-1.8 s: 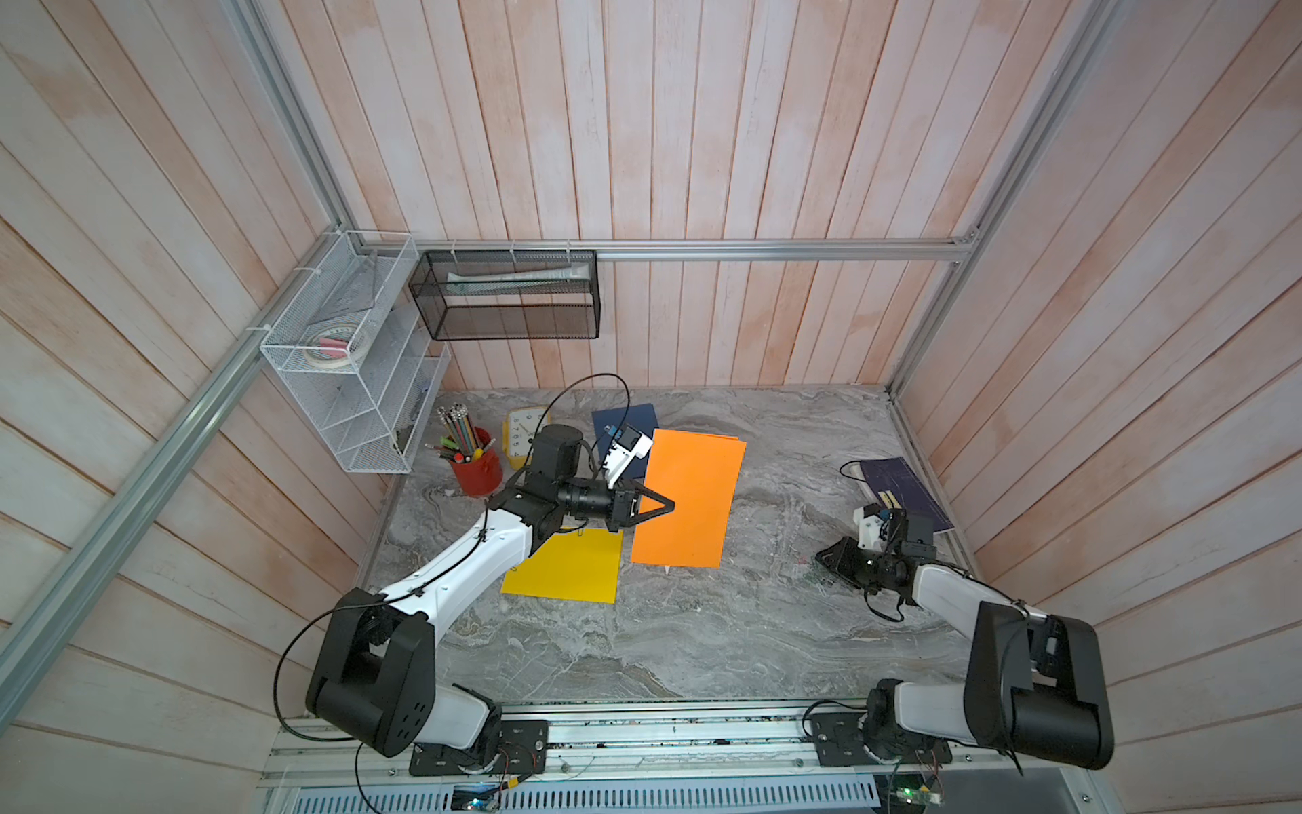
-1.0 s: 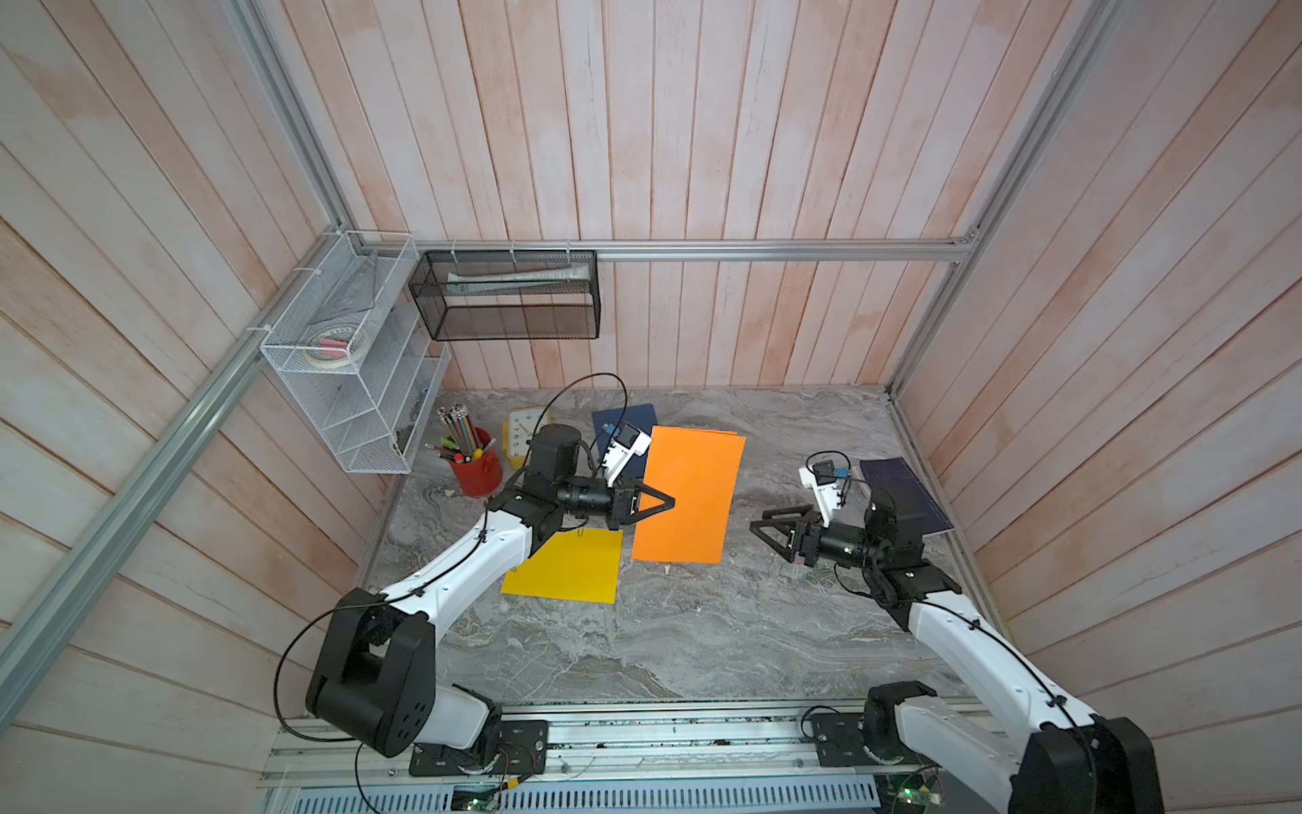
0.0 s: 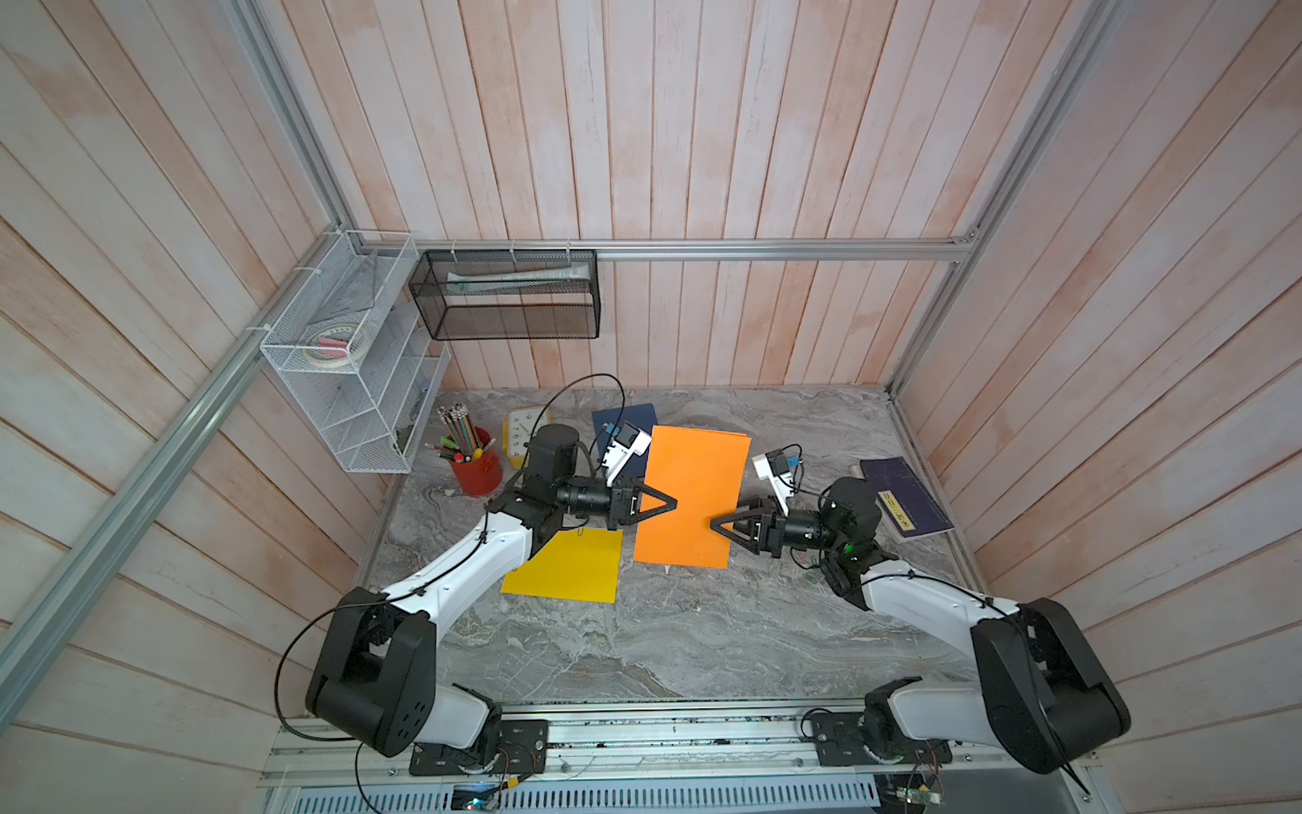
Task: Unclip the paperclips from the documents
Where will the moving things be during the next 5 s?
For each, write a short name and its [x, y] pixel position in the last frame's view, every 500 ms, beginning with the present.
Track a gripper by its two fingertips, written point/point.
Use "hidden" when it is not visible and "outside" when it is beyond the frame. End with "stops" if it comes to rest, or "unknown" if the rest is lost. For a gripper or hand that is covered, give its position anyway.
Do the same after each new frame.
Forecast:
orange paper document: [690, 497] [690, 492] [694, 463] [698, 442] stops
yellow paper document: [566, 564] [566, 564] [566, 564] [566, 564] [566, 564] [566, 564] [566, 564] [566, 564] [568, 563] [574, 560] [608, 562]
robot's left gripper: [675, 504]/[675, 504] [674, 504]/[674, 504] [646, 487]/[659, 498] [624, 496]/[643, 505] [619, 503]/[639, 511] [616, 502]/[636, 509] [601, 508]/[625, 510] [573, 532]/[601, 526] [571, 549]/[601, 545] [578, 557]/[607, 556] [610, 556]/[637, 560]
robot's right gripper: [712, 523]/[711, 514] [710, 514]/[710, 514] [710, 487]/[710, 486] [709, 451]/[710, 451] [700, 446]/[701, 446] [703, 449]/[709, 454] [715, 452]/[730, 461] [731, 451]/[751, 459] [724, 464]/[749, 469] [727, 468]/[752, 473] [732, 478]/[758, 483]

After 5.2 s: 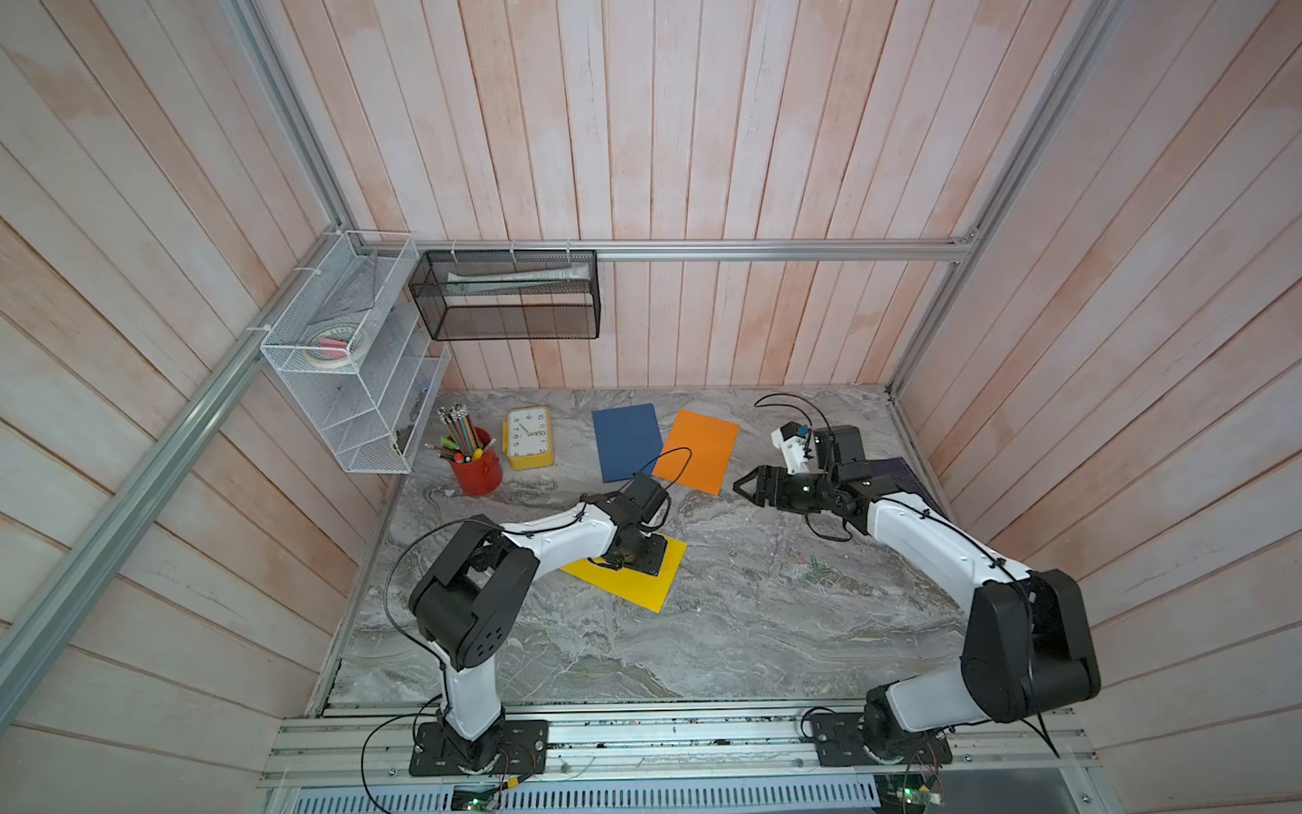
yellow paper document: [625, 564] [661, 584] [675, 592] stops
robot's left gripper: [634, 559]/[660, 566] [680, 590]/[704, 605] [670, 574]/[697, 585] [616, 586]/[645, 584] [614, 598]/[643, 596] [623, 586]/[652, 586] [627, 574]/[656, 576] [630, 567]/[658, 570] [624, 554]/[652, 556] [622, 567]/[648, 568] [626, 568]/[653, 569]
robot's right gripper: [735, 486]/[761, 492] [763, 492]/[789, 501] [753, 522]/[778, 529] [720, 563]/[746, 564] [710, 576]/[737, 576] [702, 587]/[727, 586] [693, 608]/[718, 607] [694, 616]/[719, 617] [701, 566]/[726, 568] [700, 574]/[722, 574] [692, 577]/[713, 577]

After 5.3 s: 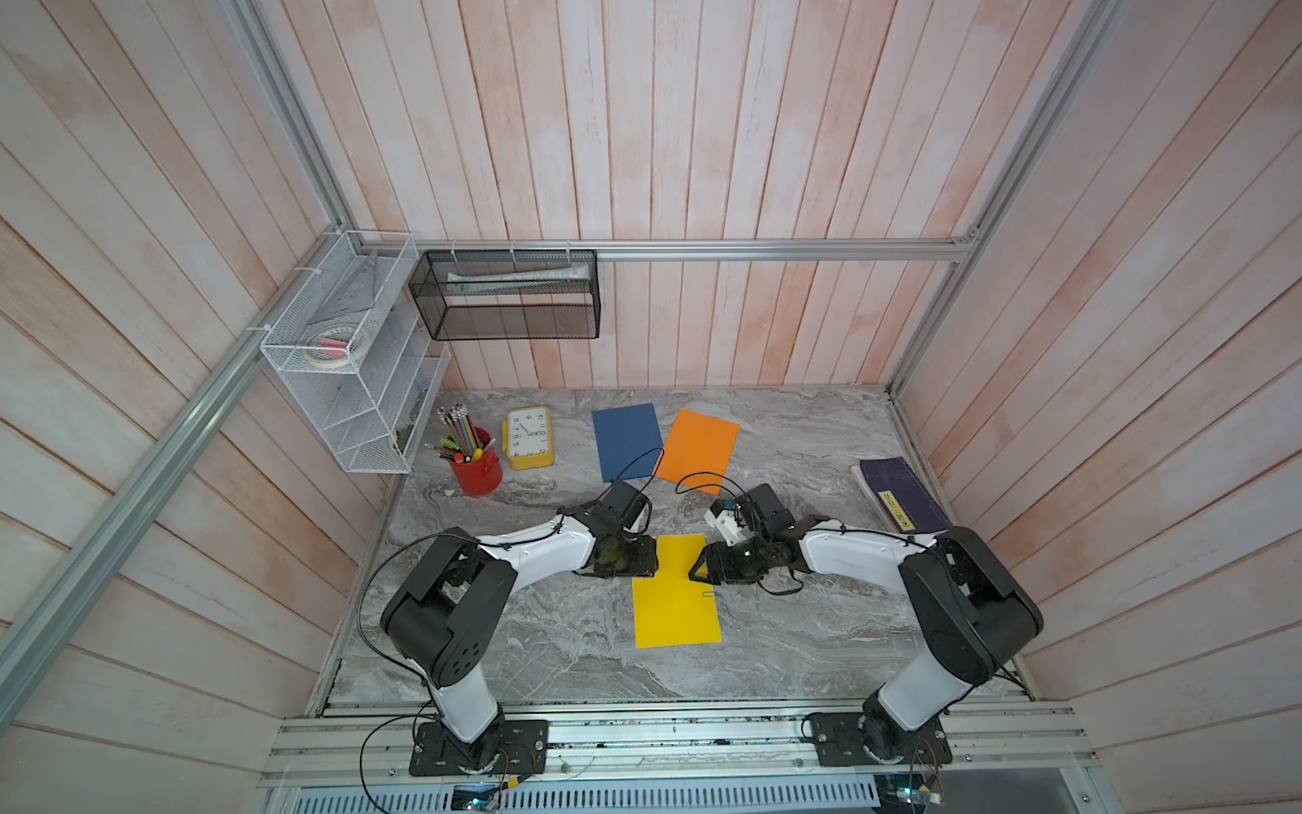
yellow paper document: [675, 592] [677, 589] [675, 586] [676, 586] [677, 586] [686, 592] [696, 576] [701, 571] [697, 568] stops
robot's left gripper: [631, 567]/[657, 567] [635, 567]/[661, 566] [643, 563]/[668, 562] [645, 567]/[669, 565] [646, 566]/[670, 564] [641, 555]/[665, 552] [628, 544]/[652, 541] [648, 522]/[669, 521] [663, 516]/[678, 516] [671, 521]/[681, 521] [676, 524]/[679, 524]
robot's right gripper: [690, 577]/[711, 577] [687, 575]/[708, 575] [681, 576]/[703, 576] [673, 577]/[696, 577] [674, 578]/[692, 579] [683, 584]/[695, 585] [693, 568]/[702, 569] [701, 562]/[705, 561] [695, 560]/[698, 559] stops

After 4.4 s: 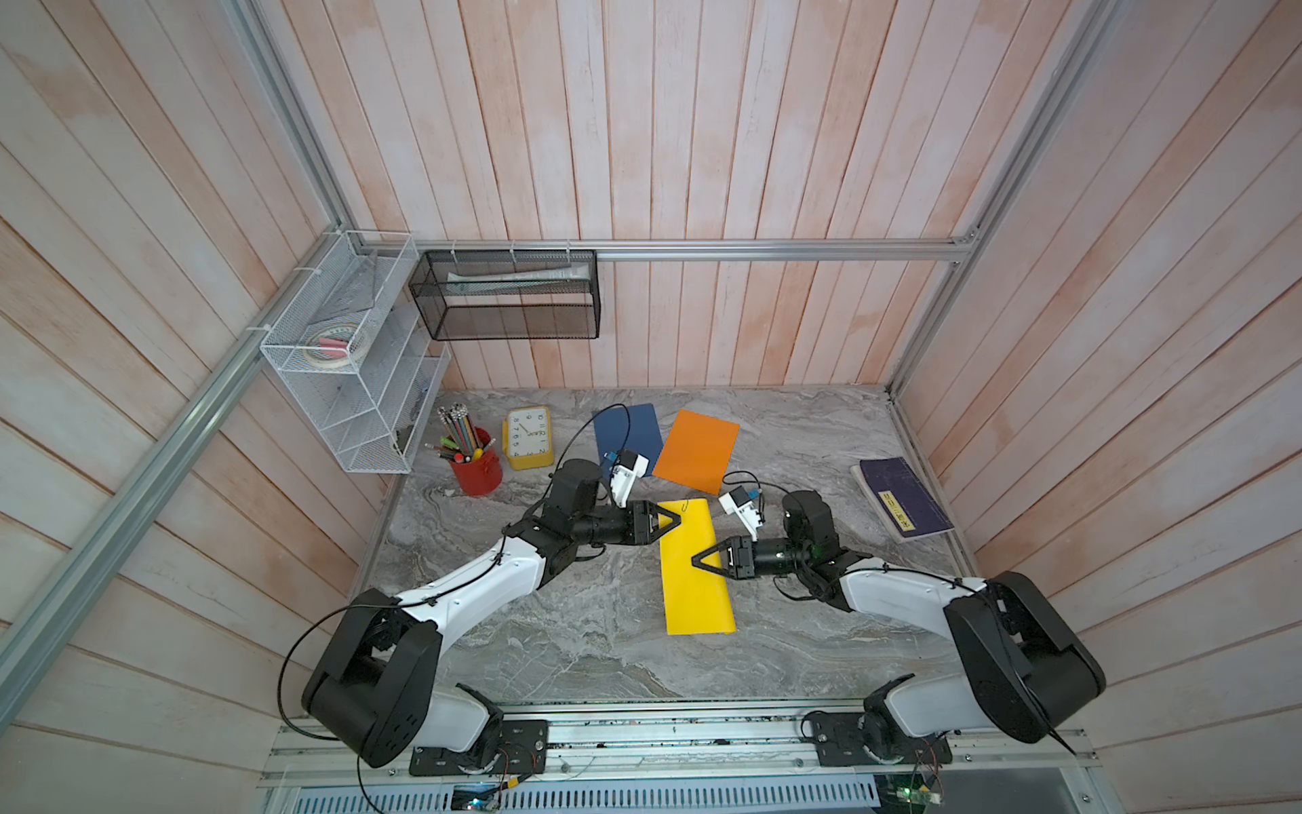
yellow paper document: [694, 570] [689, 570] [685, 572] [680, 571] [671, 575] [665, 580] [663, 584] [664, 587] stops
robot's left gripper: [669, 521]/[680, 520] [675, 524]/[680, 524] [676, 528]/[676, 528] [673, 530]/[674, 530] [671, 538]/[672, 538] [672, 545]/[672, 545] [671, 552]/[671, 552] stops
robot's right gripper: [692, 561]/[696, 561] [686, 561]/[689, 561] [685, 563]/[694, 563] [703, 552]/[719, 547] [709, 537]/[728, 522] [692, 532]/[704, 508] [686, 540]/[691, 515] [681, 540]/[682, 522] [680, 540]/[680, 532] stops

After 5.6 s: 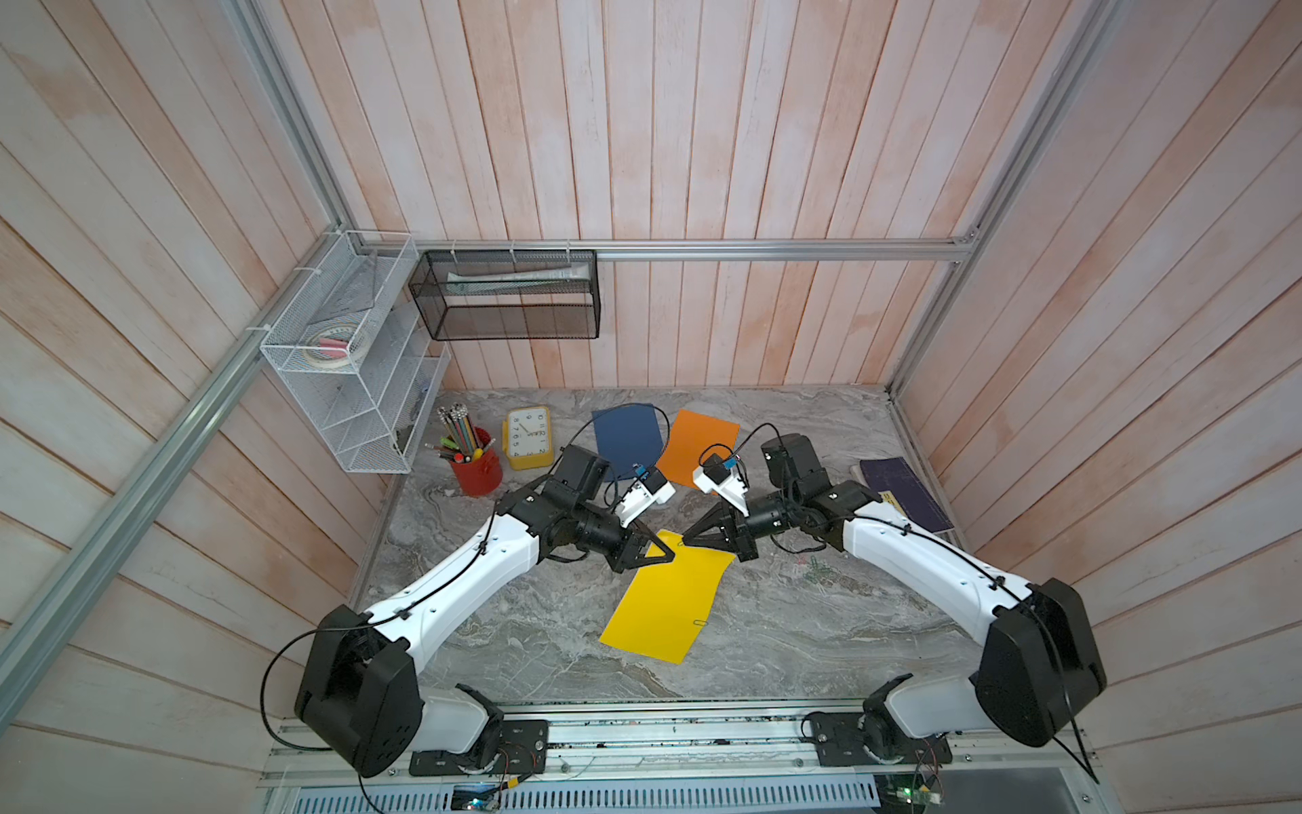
yellow paper document: [669, 598] [669, 591] [671, 587] [670, 587] [667, 589] [667, 589] [673, 583] [673, 580] [673, 577] [673, 562] [680, 549]
robot's left gripper: [672, 558]/[672, 558] [674, 556]/[674, 557] [675, 555]/[676, 555] [676, 555]/[676, 555] [673, 560]/[673, 560] [674, 559]/[674, 560] [678, 550]/[678, 550] [679, 547]/[679, 547] [679, 546]/[679, 546] [677, 532]/[677, 532] [677, 521]/[678, 522]
robot's right gripper: [684, 540]/[684, 540] [688, 539]/[688, 539] [690, 538]/[690, 537] [691, 538]/[691, 537] [698, 531]/[698, 530] [725, 520]/[726, 519] [782, 530]/[783, 530] [795, 557]/[797, 558] [796, 562]/[807, 566] [767, 529]/[783, 528] [727, 553]/[739, 539]

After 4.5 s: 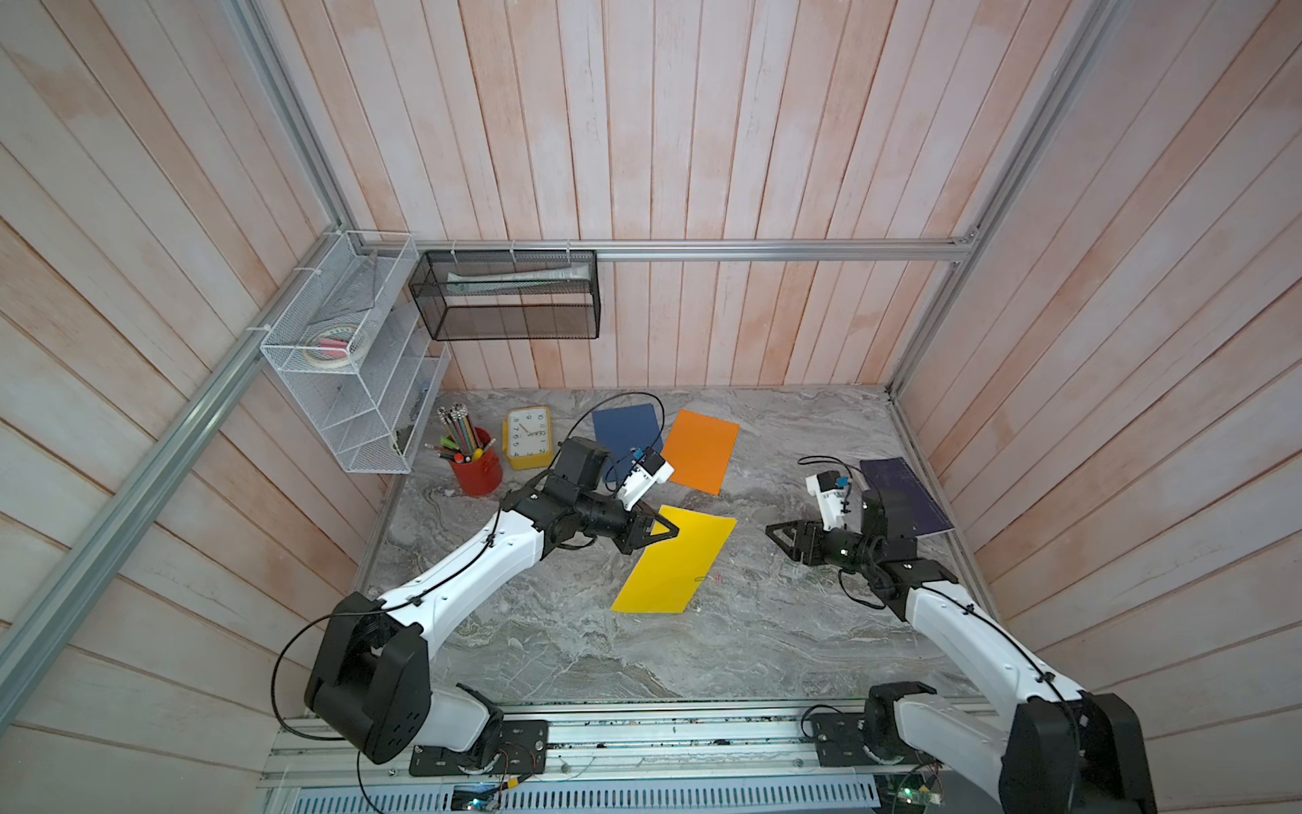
yellow paper document: [673, 562] [680, 549] [684, 554] [685, 558] [686, 562] [688, 566] [696, 556] [700, 545] [700, 543] stops
robot's right gripper: [767, 529]/[783, 528] [727, 553]/[739, 539] [719, 549]/[726, 530] [719, 552]/[719, 535] [719, 548]/[719, 543] [719, 546]/[719, 546] [731, 534]/[731, 534] [732, 525]/[732, 525] [732, 524]/[732, 523] [733, 543]/[732, 532] [727, 559]/[725, 549]

